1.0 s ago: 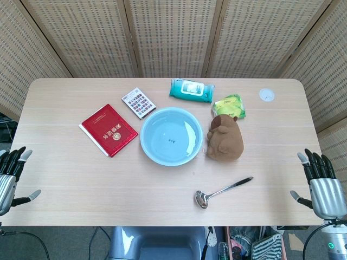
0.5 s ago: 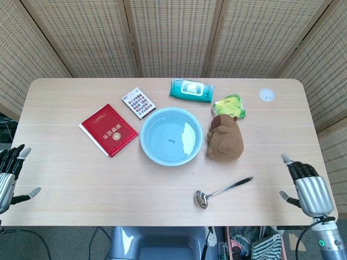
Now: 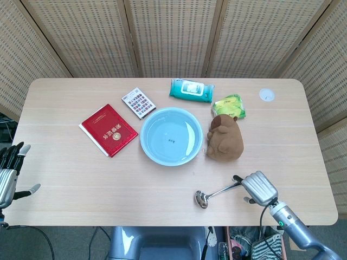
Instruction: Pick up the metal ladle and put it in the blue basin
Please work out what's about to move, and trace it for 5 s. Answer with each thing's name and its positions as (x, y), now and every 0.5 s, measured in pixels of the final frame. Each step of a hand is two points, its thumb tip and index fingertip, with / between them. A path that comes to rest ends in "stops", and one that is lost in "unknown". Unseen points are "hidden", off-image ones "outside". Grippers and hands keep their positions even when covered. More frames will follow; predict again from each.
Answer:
metal ladle: (220, 192) (220, 192) (220, 192) (220, 192) (220, 192) (222, 195) (218, 185) (208, 162) (196, 132) (188, 119) (188, 120)
right robot hand: (245, 199)/(233, 179) (239, 191)/(230, 178) (237, 189)/(228, 178) (237, 187)/(230, 177) (237, 186)/(231, 177) (237, 186)/(233, 179) (234, 177)/(231, 172) (226, 154)/(223, 147) (216, 126)/(213, 118) (204, 115)/(202, 108) (202, 113)/(200, 106)

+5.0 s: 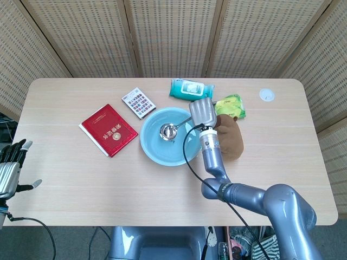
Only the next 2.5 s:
metal ladle: (188, 120) (187, 122) (187, 129) (185, 137) (185, 137) (185, 133)
right robot hand: (202, 113)/(200, 106) (199, 116)/(199, 109) (196, 124)/(197, 117) (197, 133)/(197, 125) (199, 133)/(197, 126) (200, 130)/(198, 122)

